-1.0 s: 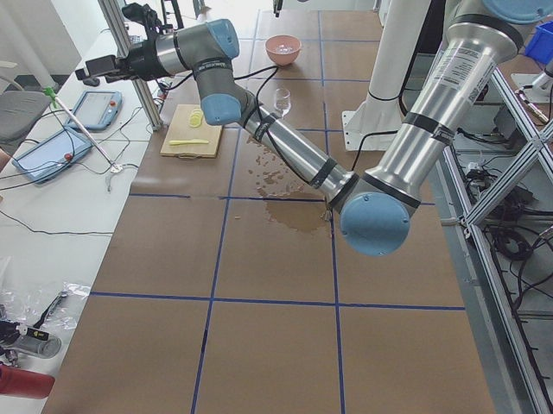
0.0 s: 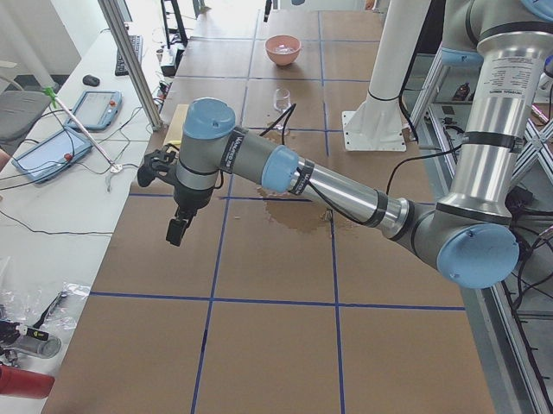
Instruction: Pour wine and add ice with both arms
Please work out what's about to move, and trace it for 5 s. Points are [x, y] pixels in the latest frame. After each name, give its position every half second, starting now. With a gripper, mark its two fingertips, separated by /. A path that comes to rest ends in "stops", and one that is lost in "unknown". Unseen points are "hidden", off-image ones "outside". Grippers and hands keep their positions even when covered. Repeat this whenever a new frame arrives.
clear ice cube: [283, 48] [283, 48] [283, 48] [283, 48] [282, 48] [279, 48] [275, 48] [277, 62] [283, 83] [282, 95] [282, 107]
robot's left gripper: [175, 242]/[191, 215] [218, 271]/[229, 241] [227, 278]/[237, 247] [231, 278]/[240, 247] [235, 278]/[244, 247] [236, 279]/[246, 248] [241, 280]/[250, 249] [250, 296]/[260, 265] [250, 299]/[261, 267] [253, 298]/[264, 266] [247, 290]/[261, 261]
robot's right gripper: [267, 24]/[268, 21] [274, 40]/[275, 36] [282, 50]/[282, 45] [284, 52]/[285, 46] [285, 52]/[286, 49] [285, 52]/[285, 51] [276, 48]/[276, 47] [278, 68]/[279, 66] [285, 90]/[286, 87] [284, 95]/[286, 92] [283, 87]/[286, 78]

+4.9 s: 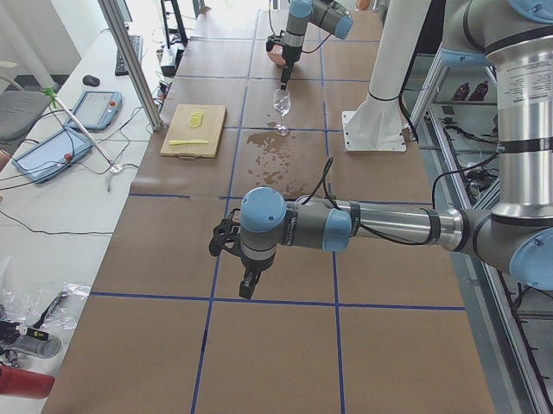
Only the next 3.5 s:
robot's left gripper: [249, 291]/[261, 262] [243, 287]/[256, 259] [241, 286]/[254, 258] [243, 283]/[256, 256] [248, 278]/[258, 251] [247, 275]/[257, 248] [243, 278]/[253, 251] [243, 279]/[253, 251]
robot's right gripper: [284, 90]/[288, 81] [271, 63]/[273, 53] [267, 35]/[267, 24] [278, 18]/[277, 10] stops

